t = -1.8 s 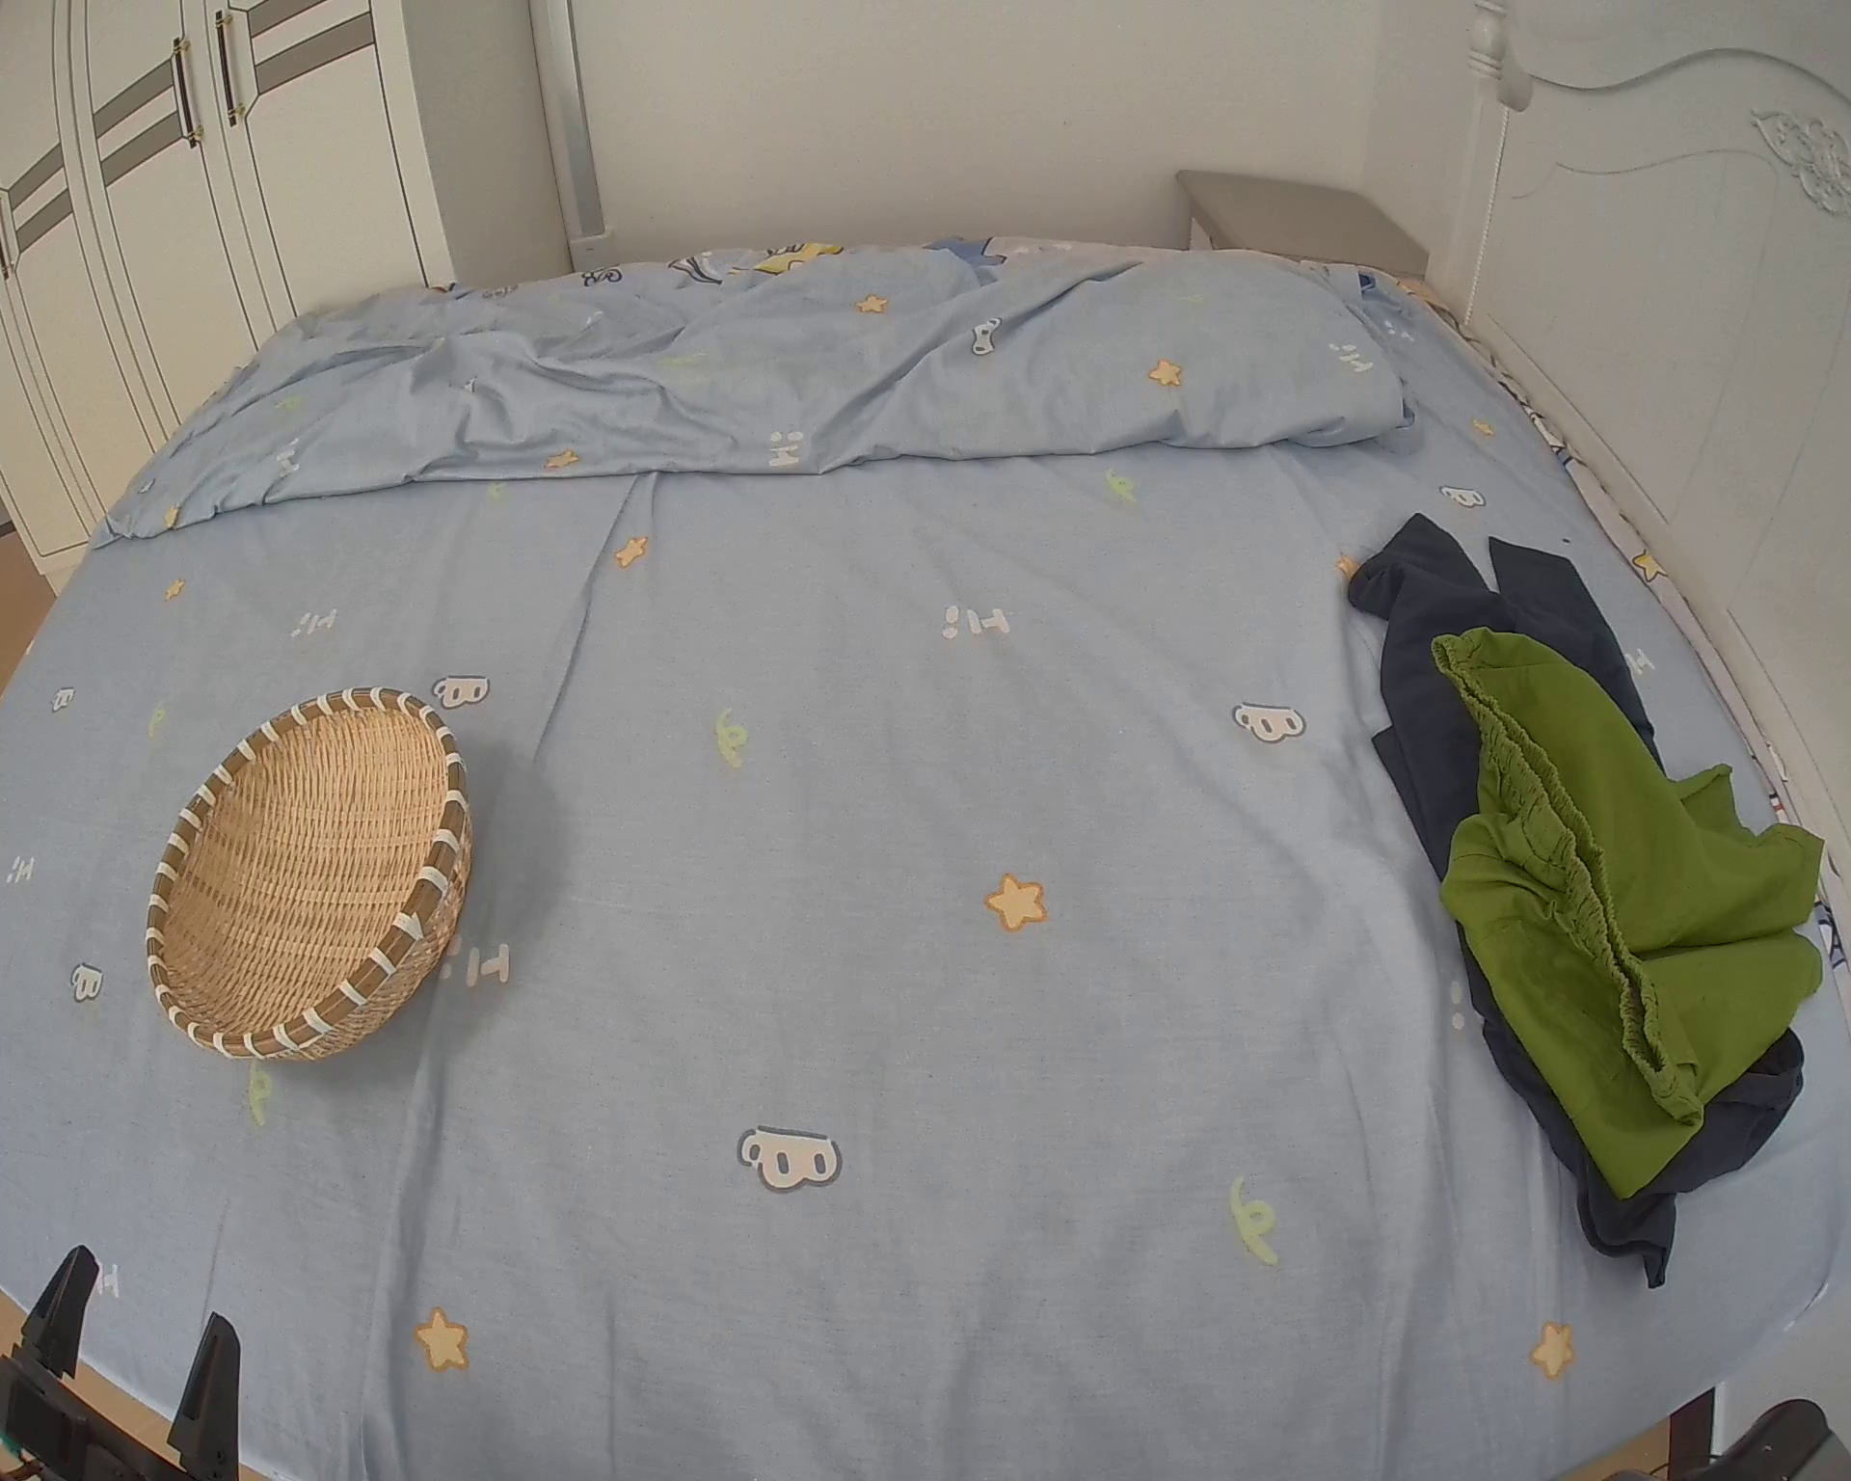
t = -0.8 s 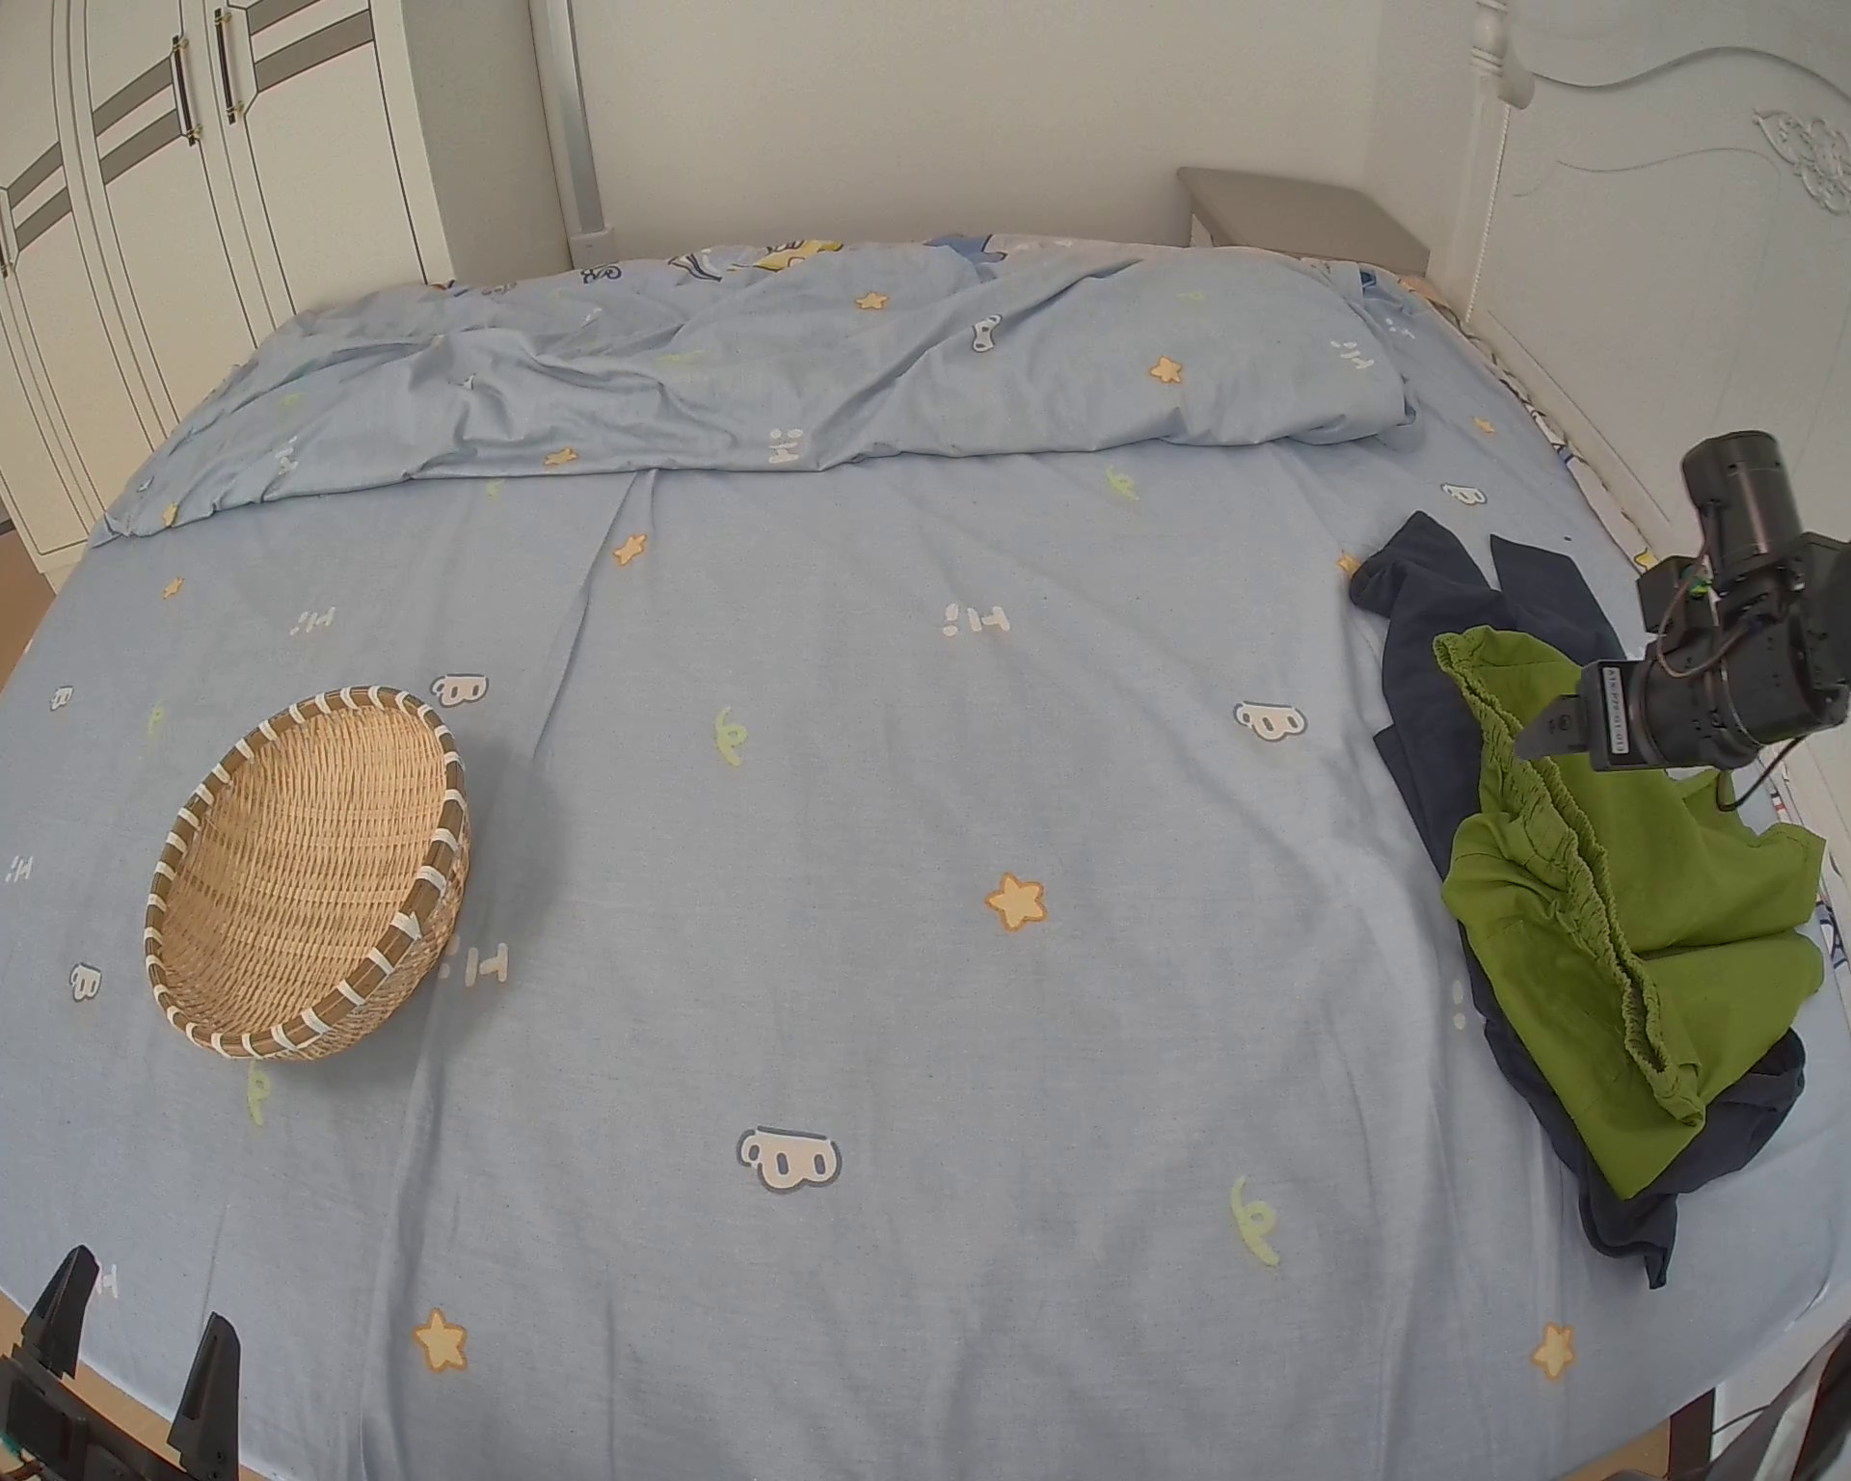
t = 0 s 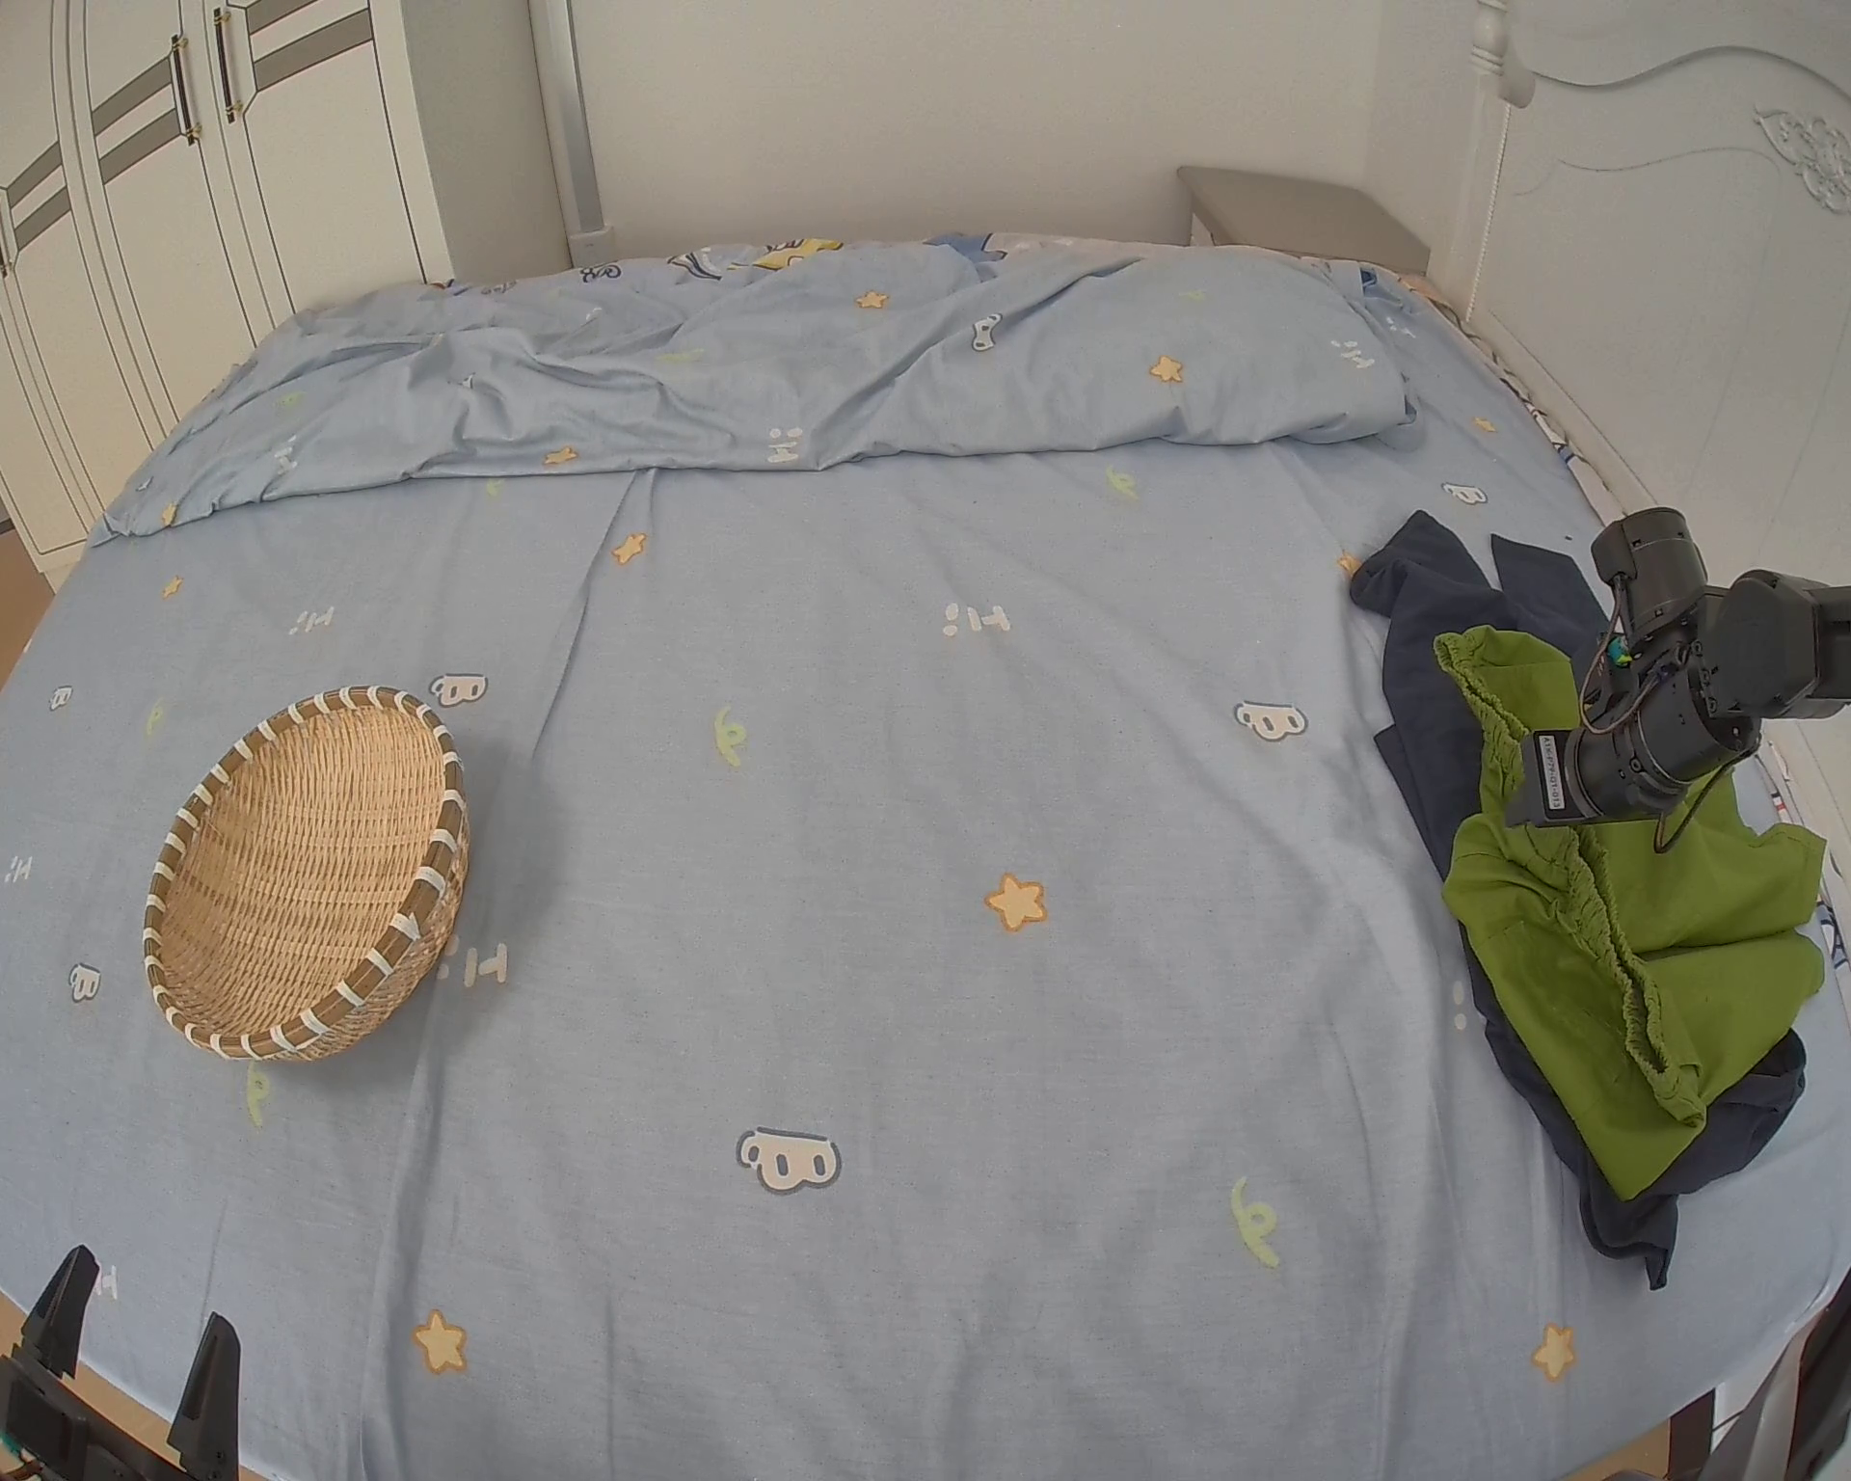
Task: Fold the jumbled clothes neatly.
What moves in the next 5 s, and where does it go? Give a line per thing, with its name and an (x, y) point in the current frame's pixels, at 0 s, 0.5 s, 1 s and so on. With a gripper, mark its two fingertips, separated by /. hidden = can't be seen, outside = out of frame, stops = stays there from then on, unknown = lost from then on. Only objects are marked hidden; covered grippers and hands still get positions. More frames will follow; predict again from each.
green drawstring shorts: (1614, 903) (1614, 903) (1466, 968) (1319, 1034) (1171, 1099) (1142, 1111) (1114, 1122) stops
robot's left gripper: (81, 1241)/(211, 1311) (81, 1241)/(211, 1311) (81, 1241)/(211, 1311) (81, 1241)/(211, 1311) (81, 1241)/(211, 1311) (82, 1241)/(212, 1312) (68, 1225)/(197, 1299) (100, 1067)/(130, 1180) (537, 1110)/(625, 1207) (721, 1336)/(803, 1417) (738, 1341)/(820, 1420)
robot's right gripper: (1501, 821)/(1557, 815) (1524, 823)/(1535, 822) (1457, 743)/(1469, 746) (1063, 673)/(1084, 681) (765, 923)/(819, 926) (751, 888)/(969, 912) (1111, 810)/(1263, 870) (1335, 827)/(1437, 891) (1434, 836)/(1516, 888) (1490, 842)/(1561, 883) (1499, 851)/(1567, 887)

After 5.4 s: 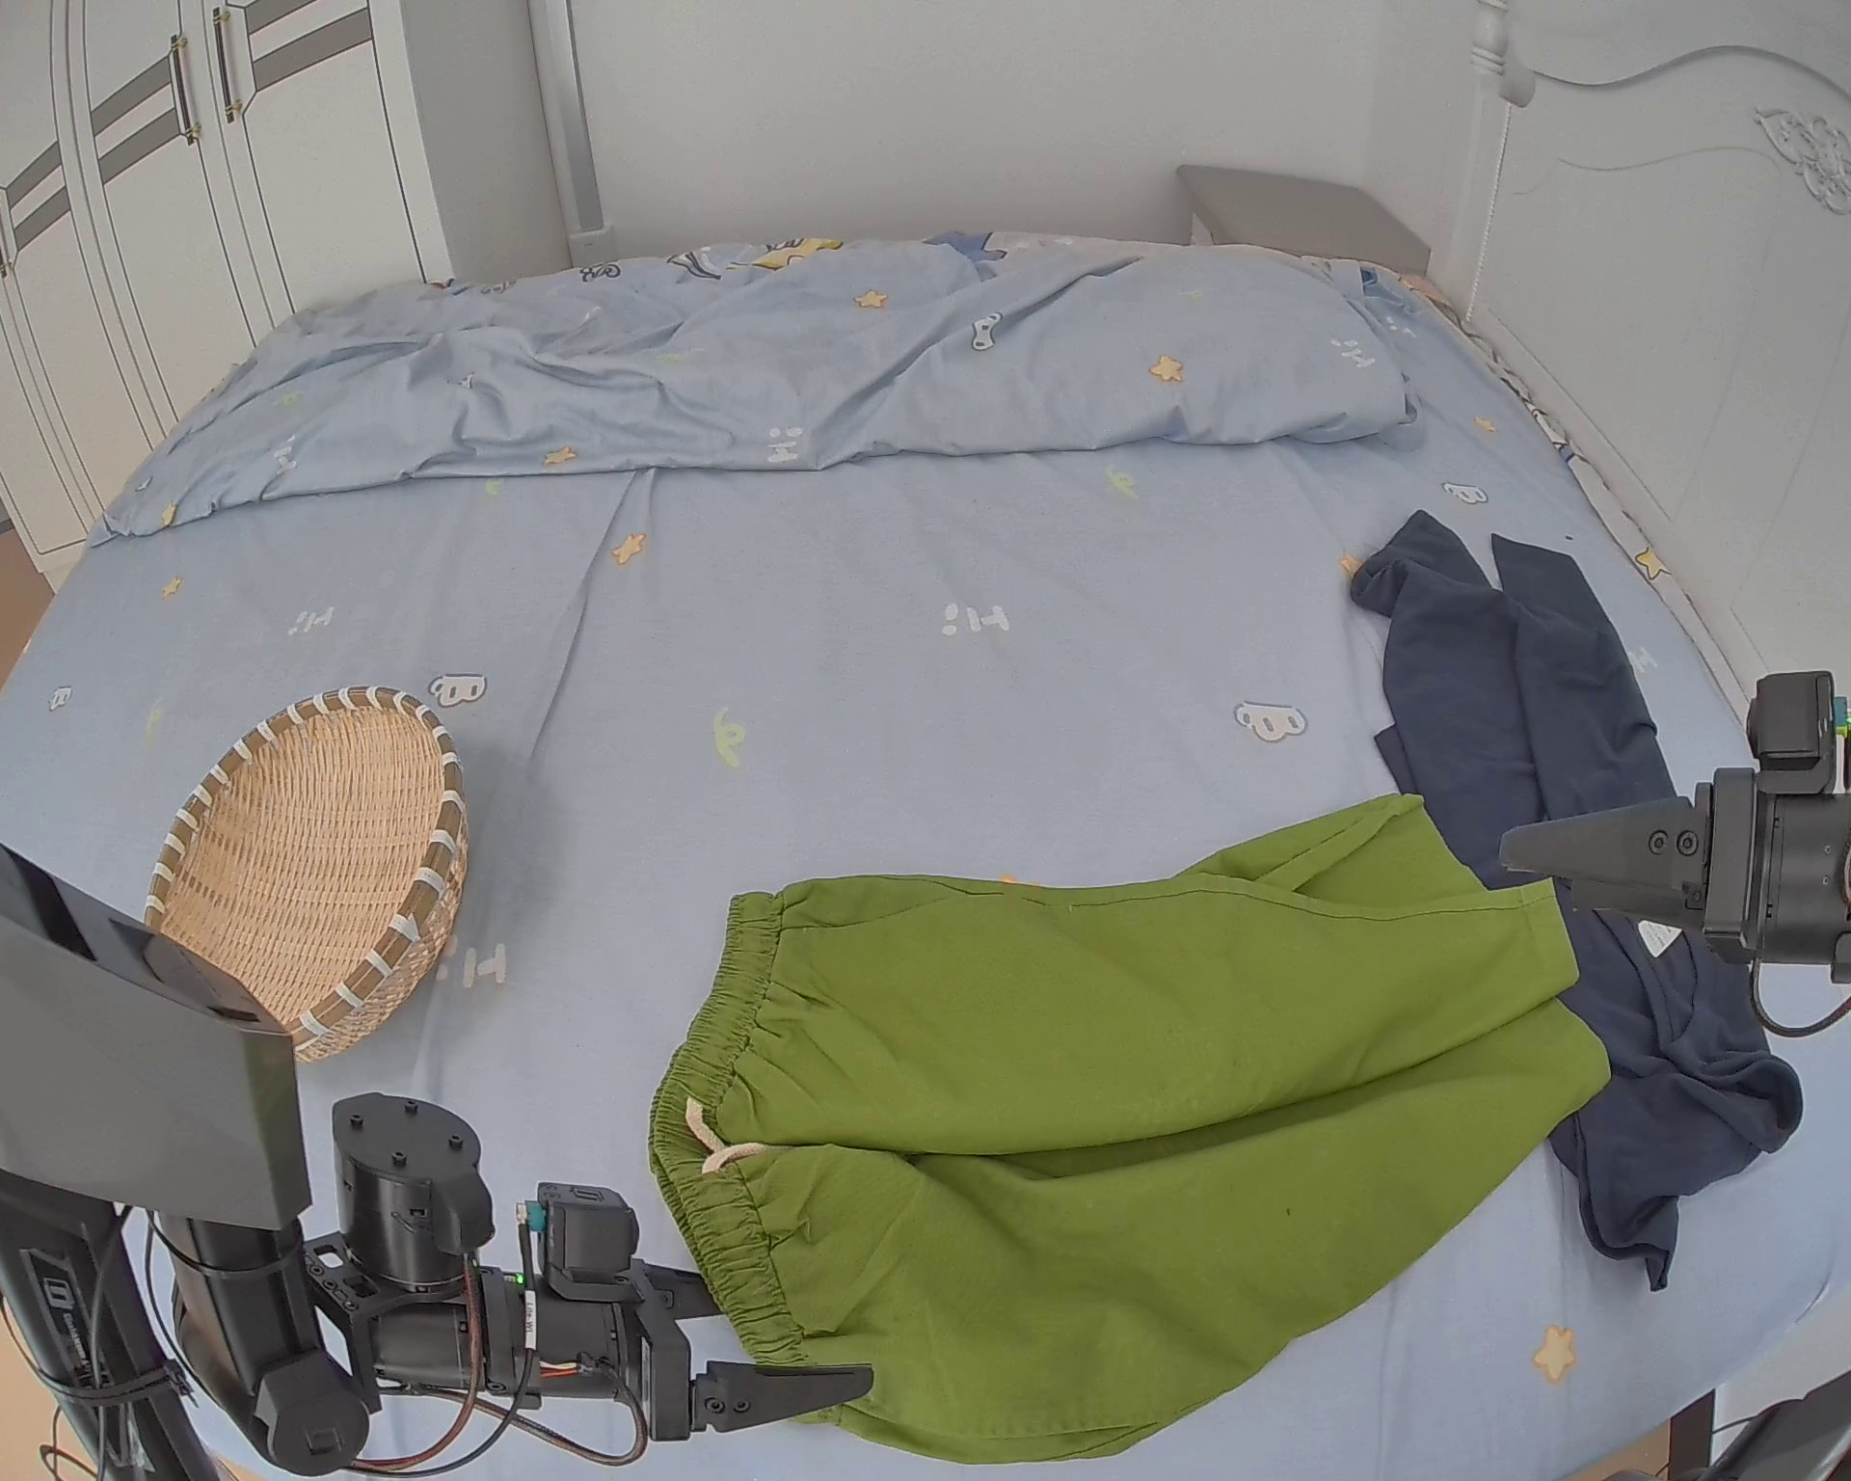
green drawstring shorts: (1114, 1122) (1114, 1122) (1114, 1122) (1114, 1122) (1057, 1147) (990, 1172) (956, 1174) stops
robot's left gripper: (770, 1286)/(853, 1368) (778, 1320)/(863, 1397) (781, 1339)/(862, 1411) (806, 1371)/(813, 1377) (671, 1418)/(679, 1421) (516, 1403)/(523, 1404) (444, 1334)/(449, 1335) stops
robot's right gripper: (1499, 855)/(1567, 890) (1499, 854)/(1567, 890) (1500, 852)/(1568, 888) (1497, 856)/(1565, 891) (1488, 882)/(1555, 912) (1465, 1049)/(1541, 1048) (1474, 1273)/(1552, 1250) (1410, 1270)/(1473, 1253) (1379, 1349)/(1429, 1331) (1371, 1343)/(1420, 1328) (1381, 1319)/(1429, 1310)

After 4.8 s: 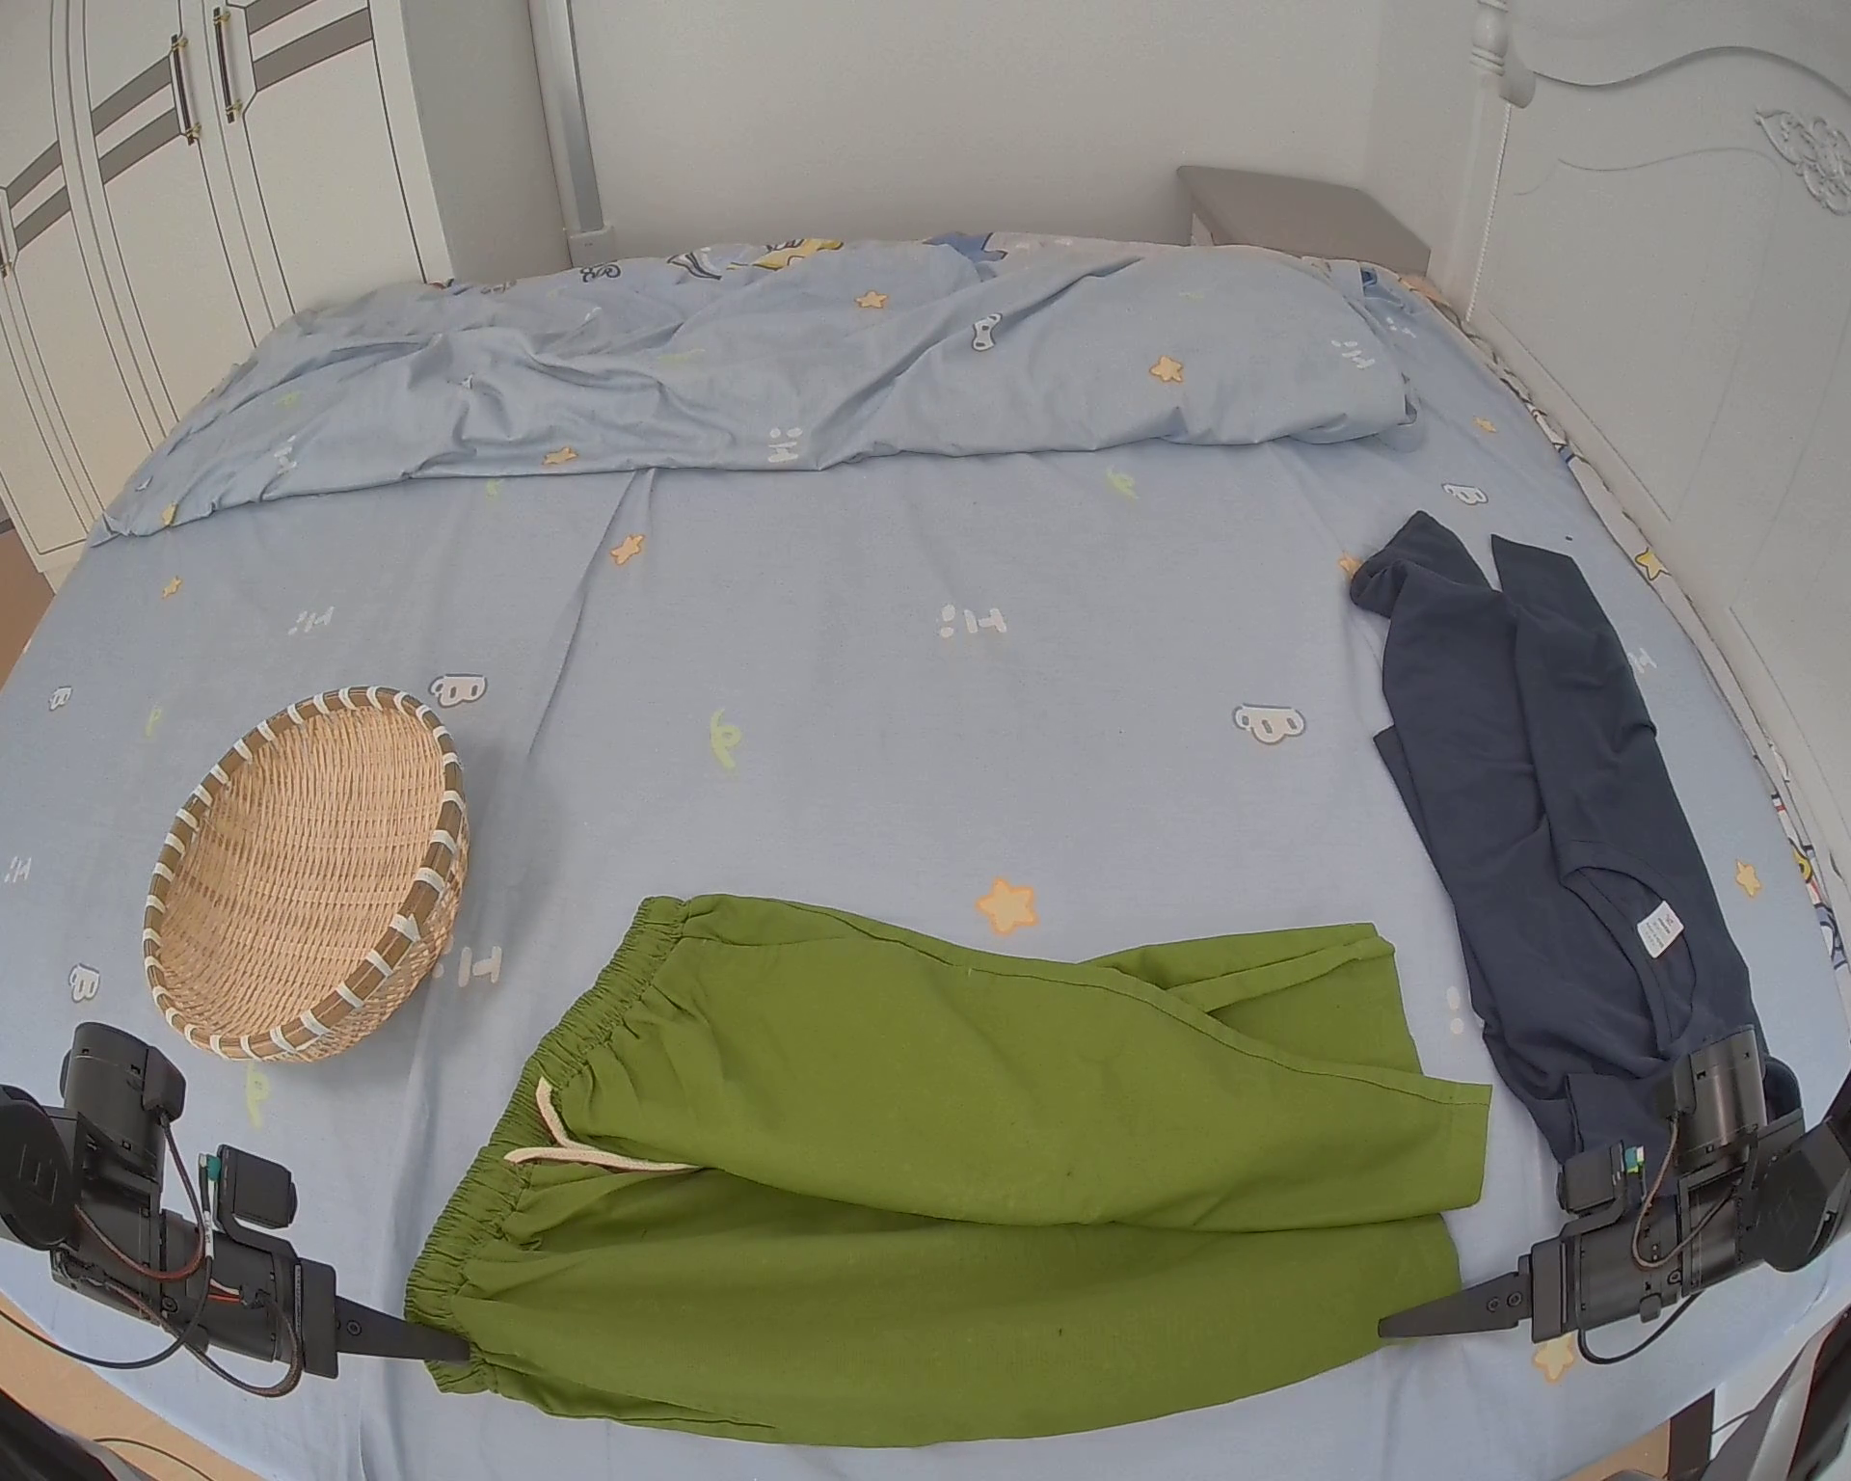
green drawstring shorts: (954, 1174) (954, 1174) (954, 1174) (957, 1182) (960, 1208) (965, 1219) stops
robot's left gripper: (447, 1334)/(453, 1336) (447, 1333)/(453, 1334) (447, 1333)/(453, 1335) (443, 1333)/(449, 1334) (439, 1380)/(445, 1381) (459, 1404)/(466, 1406) (451, 1411)/(501, 1417) (425, 1392)/(505, 1397) (379, 1131)/(459, 1113) (502, 918)/(590, 873) (590, 902)/(674, 857)
robot's right gripper: (1378, 1327)/(1427, 1316) (1369, 1330)/(1418, 1317) (1383, 1329)/(1402, 1325) (1397, 1345)/(1401, 1344) (1437, 1381)/(1443, 1379) (1439, 1379)/(1444, 1378) (1430, 1390)/(1445, 1385) (1414, 1381)/(1479, 1359) (1498, 1215)/(1559, 1195) (1534, 1040)/(1591, 1024) (1517, 1056)/(1573, 1034)

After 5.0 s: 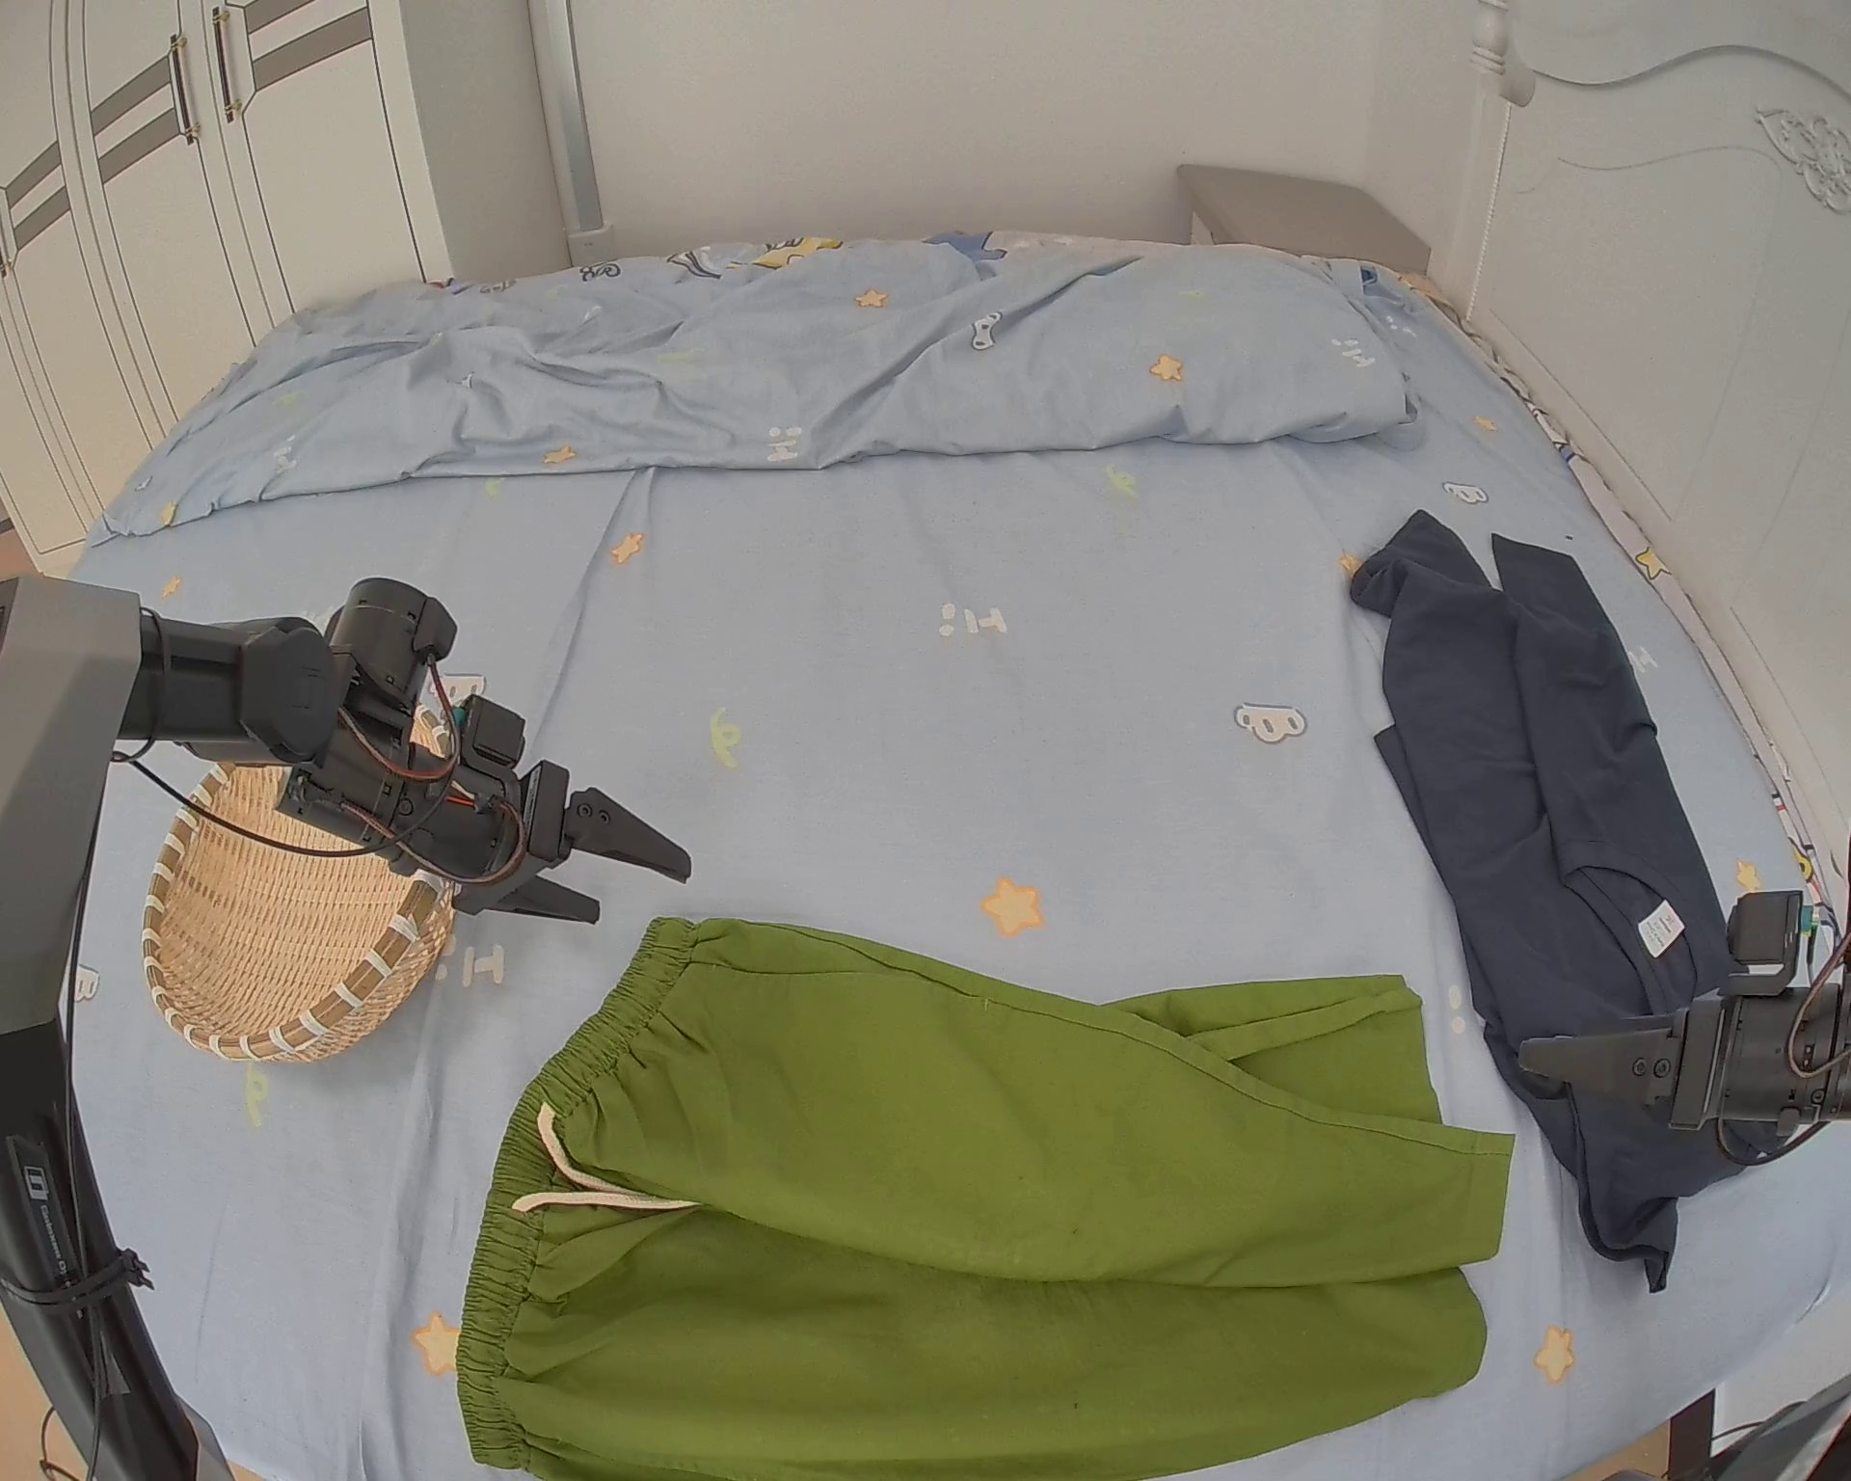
green drawstring shorts: (969, 1221) (969, 1221) (969, 1221) (965, 1217) (963, 1215) (963, 1215) (963, 1214) (965, 1206) (976, 1171) (985, 1111) (980, 1074)
robot's left gripper: (590, 902)/(674, 857) (644, 934)/(731, 895) (679, 922)/(686, 918) (644, 911)/(652, 907) (640, 906)/(648, 902) (639, 905)/(646, 901) (639, 906)/(646, 902) (632, 895)/(640, 891) (606, 858)/(613, 854) (570, 829)/(578, 825) (539, 795)/(546, 790)
robot's right gripper: (1517, 1056)/(1573, 1034) (1510, 1068)/(1567, 1044) (1506, 1076)/(1564, 1053) (1469, 1109)/(1530, 1095) (1443, 1141)/(1509, 1133) (1418, 1146)/(1487, 1136) (1440, 1144)/(1450, 1143) (1461, 1098)/(1466, 1098) (1493, 919)/(1499, 918) (1533, 751)/(1539, 749) (1440, 637)/(1447, 638)

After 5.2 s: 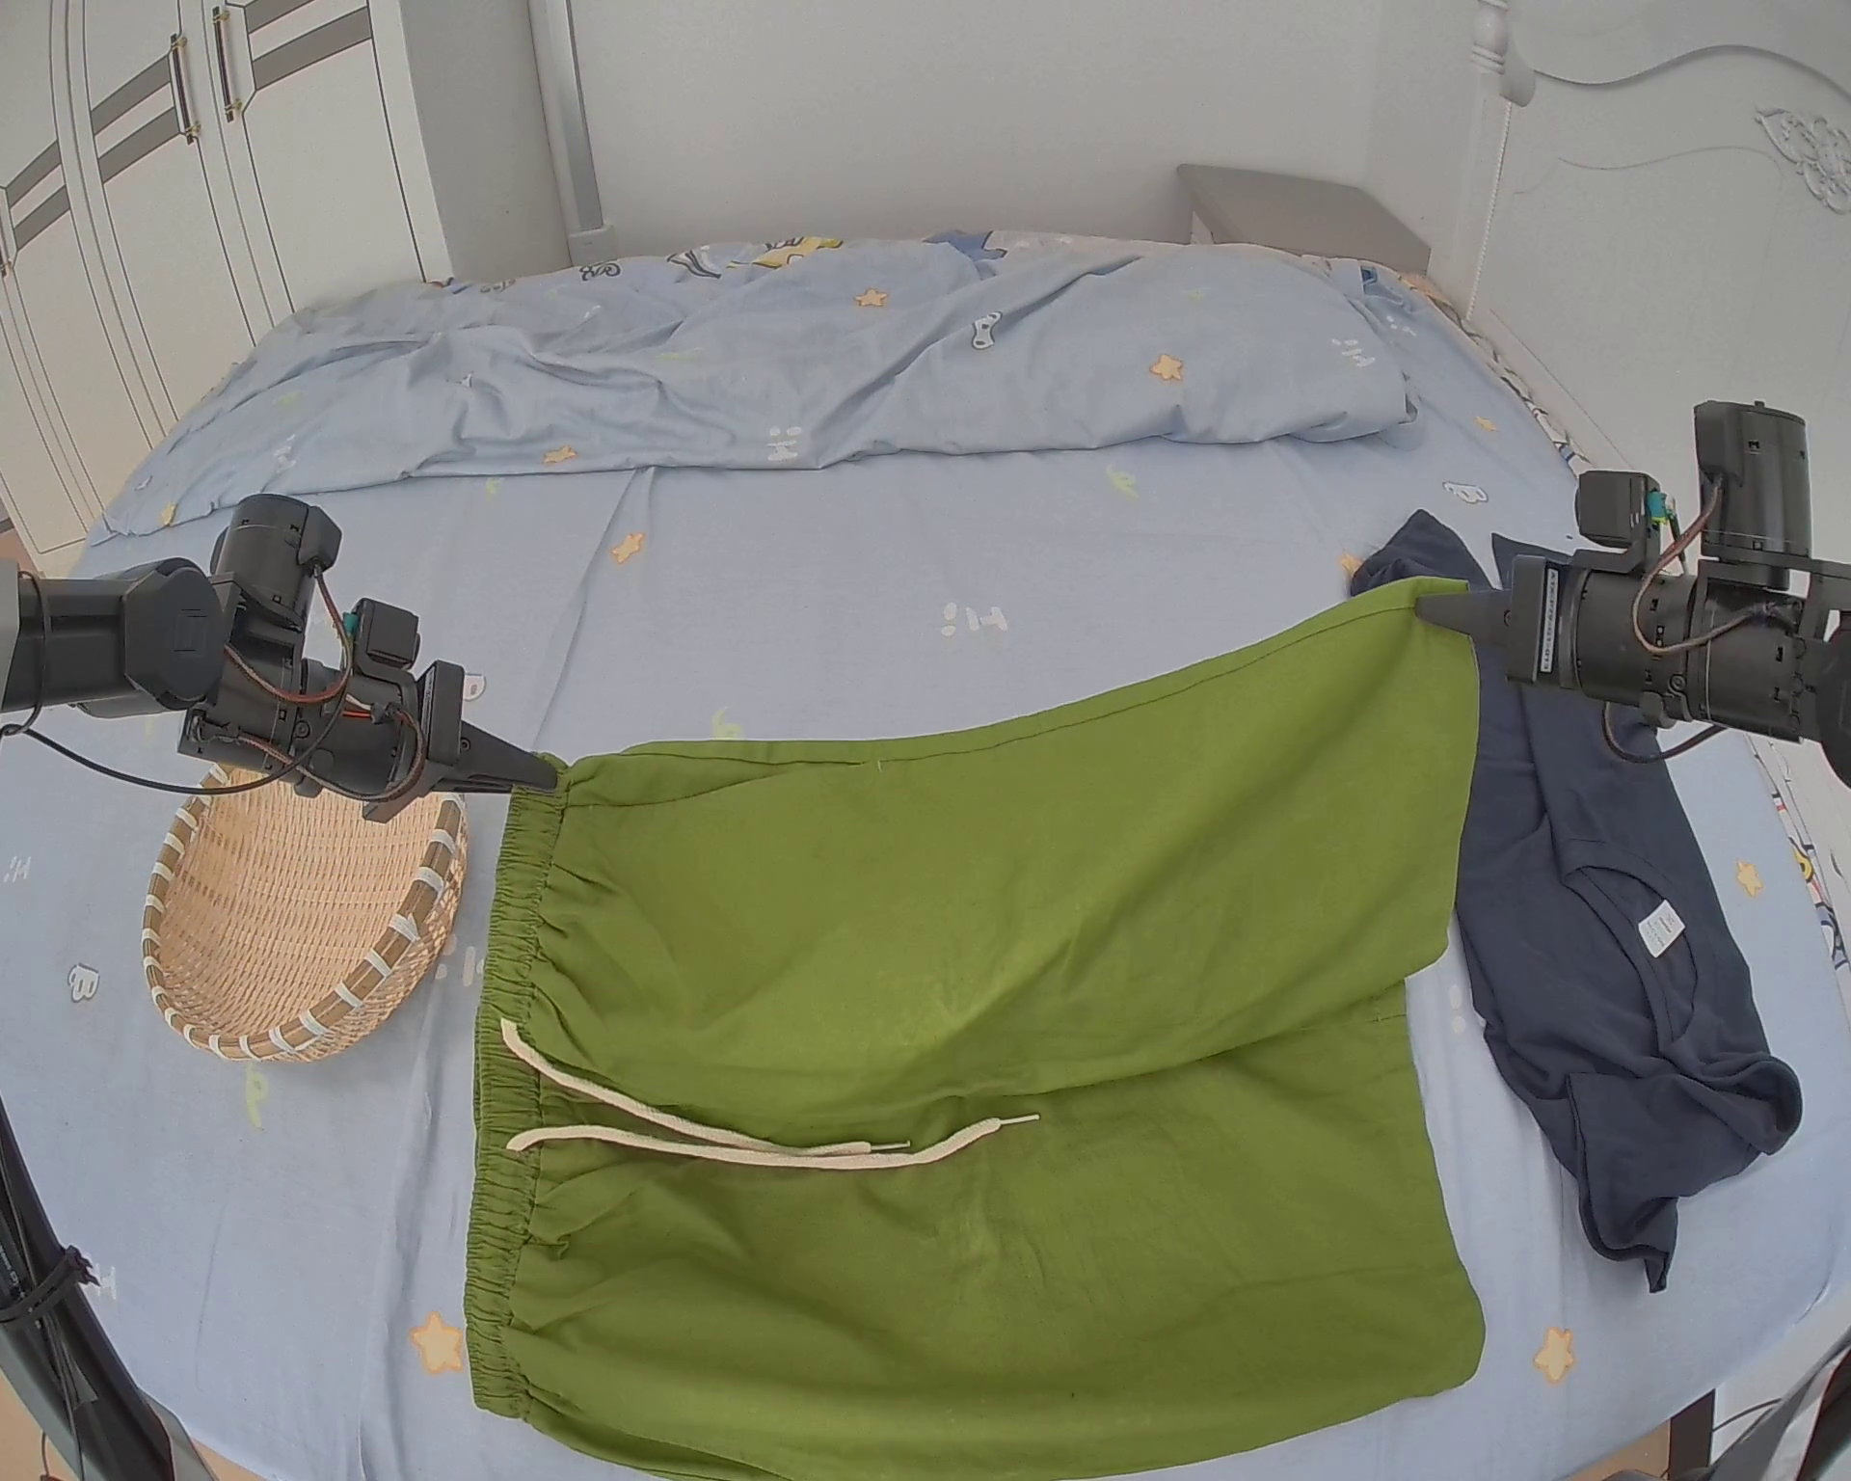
green drawstring shorts: (978, 1062) (973, 1033) (967, 1009) (963, 1011) (963, 1025) (963, 1039) (963, 1049) stops
robot's left gripper: (533, 771)/(540, 767) (530, 729)/(537, 725) (512, 694)/(519, 690) (517, 694)/(524, 691) (527, 702)/(534, 698) (500, 725)/(573, 691) (519, 710)/(603, 663) (502, 889)/(581, 809) (489, 1258)/(556, 1215) (476, 1321)/(545, 1309) (496, 1276)/(564, 1258)
robot's right gripper: (1413, 612)/(1420, 612) (1364, 575)/(1371, 576) (1336, 562)/(1343, 562) (1313, 584)/(1320, 584) (1295, 613)/(1302, 613) (1244, 635)/(1324, 638) (1280, 597)/(1371, 616) (1372, 770)/(1460, 800) (1405, 976)/(1489, 986) (1401, 1027)/(1483, 1026) (1399, 1033)/(1482, 1032)

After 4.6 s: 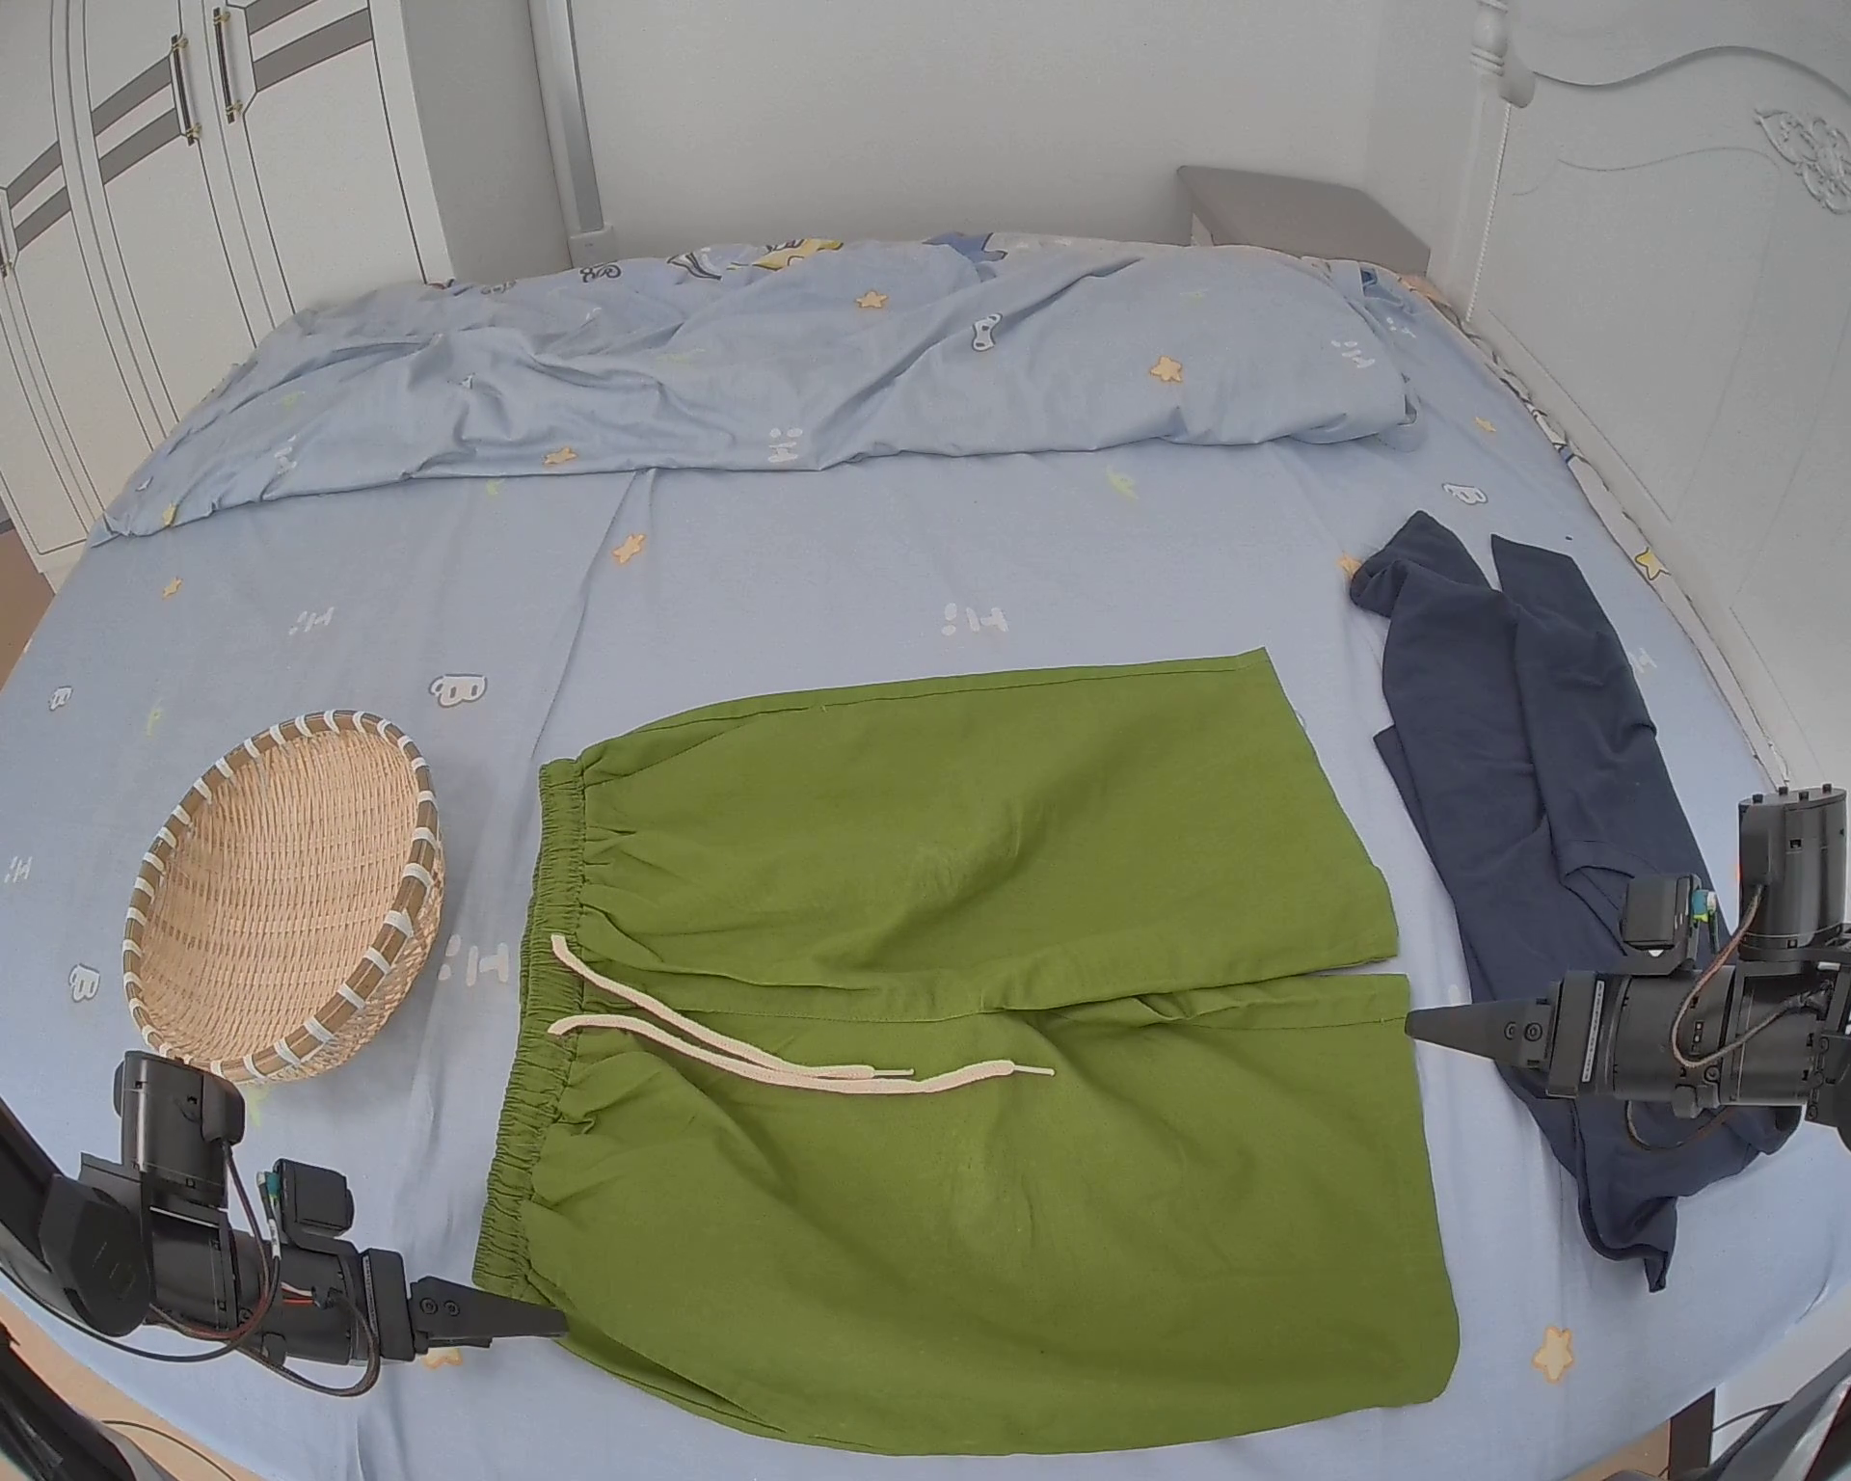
robot's left gripper: (480, 1323)/(550, 1310) (499, 1274)/(567, 1255) (524, 1261)/(536, 1258) (511, 1299)/(518, 1298) (480, 1297)/(488, 1296) (483, 1300)/(490, 1299) (485, 1303)/(492, 1302) (485, 1306)/(492, 1305) (484, 1305)/(492, 1304) (482, 1336)/(490, 1335) (502, 1322)/(509, 1317)
robot's right gripper: (1401, 1027)/(1483, 1027) (1398, 1034)/(1481, 1033) (1395, 1034)/(1478, 1032) (1396, 1164)/(1480, 1144) (1382, 1366)/(1453, 1331) (1353, 1419)/(1410, 1386) (1340, 1428)/(1402, 1397) (1326, 1418)/(1388, 1387) (1368, 1411)/(1373, 1408) (1392, 1412)/(1399, 1409) (1404, 1349)/(1411, 1346)

